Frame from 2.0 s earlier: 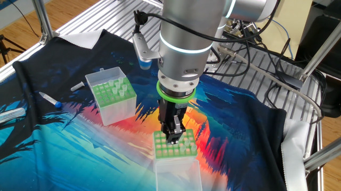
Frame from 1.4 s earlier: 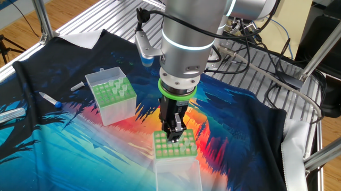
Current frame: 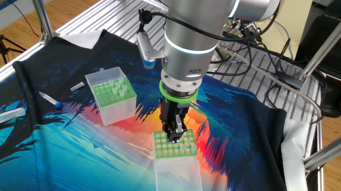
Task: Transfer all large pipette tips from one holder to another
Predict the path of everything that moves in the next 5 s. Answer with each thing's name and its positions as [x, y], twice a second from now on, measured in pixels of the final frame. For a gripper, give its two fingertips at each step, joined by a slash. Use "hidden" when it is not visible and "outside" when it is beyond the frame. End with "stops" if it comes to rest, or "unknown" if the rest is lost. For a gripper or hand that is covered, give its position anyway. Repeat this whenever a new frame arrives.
large clear pipette tip: hidden hidden hidden hidden hidden hidden hidden [170, 143] [169, 141] [170, 134] [170, 127]
gripper: [169, 139]/[166, 132] [170, 141]/[166, 130] [170, 141]/[166, 130] [169, 143]/[166, 132] [170, 141]/[168, 135] [171, 140]/[169, 136] [171, 138]/[170, 135] [171, 135]/[170, 132] [171, 130]/[170, 127] [172, 124]/[170, 121] [172, 116]/[171, 113]

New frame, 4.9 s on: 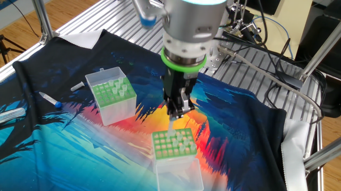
large clear pipette tip: [170, 128] [170, 121] [163, 118] [153, 114] [141, 113] [136, 113] [137, 113] [137, 112] [136, 112] [136, 111] [136, 103]
gripper: [172, 118]/[171, 115] [171, 111]/[170, 108] [166, 103]/[165, 100] [153, 99]/[151, 96] [138, 98]/[136, 95] [135, 98]/[133, 96] [135, 98]/[133, 96] [135, 99]/[133, 96] [135, 99]/[133, 96] [134, 98]/[133, 95] [134, 94]/[133, 91]

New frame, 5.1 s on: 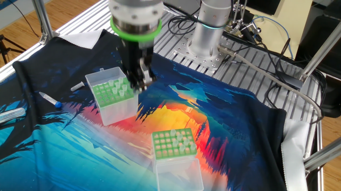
large clear pipette tip: [136, 101] [134, 91] [131, 79] [129, 77] stops
gripper: [134, 87]/[132, 85] [132, 73]/[130, 70] [128, 64]/[126, 62] stops

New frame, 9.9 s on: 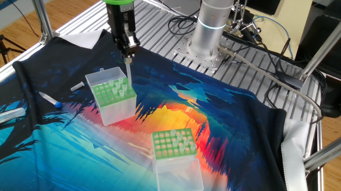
large clear pipette tip: [129, 74] [130, 75] [130, 77] [129, 81] [129, 84] [131, 100] stops
gripper: [126, 59]/[125, 57] [127, 61]/[126, 59] [127, 64]/[125, 62] [127, 68]/[125, 66] [127, 72]/[126, 70] [129, 73]/[127, 69] [131, 73]/[128, 68] [131, 73]/[128, 68] [131, 73]/[128, 68] [131, 73]/[128, 68] [137, 60]/[135, 57]

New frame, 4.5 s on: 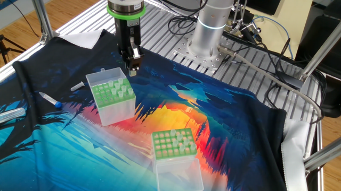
gripper: [131, 73]/[128, 68] [135, 68]/[133, 64] [138, 36]/[138, 36] [138, 36]/[138, 36] [140, 45]/[140, 45] [142, 61]/[142, 61] [147, 76]/[147, 76] stops

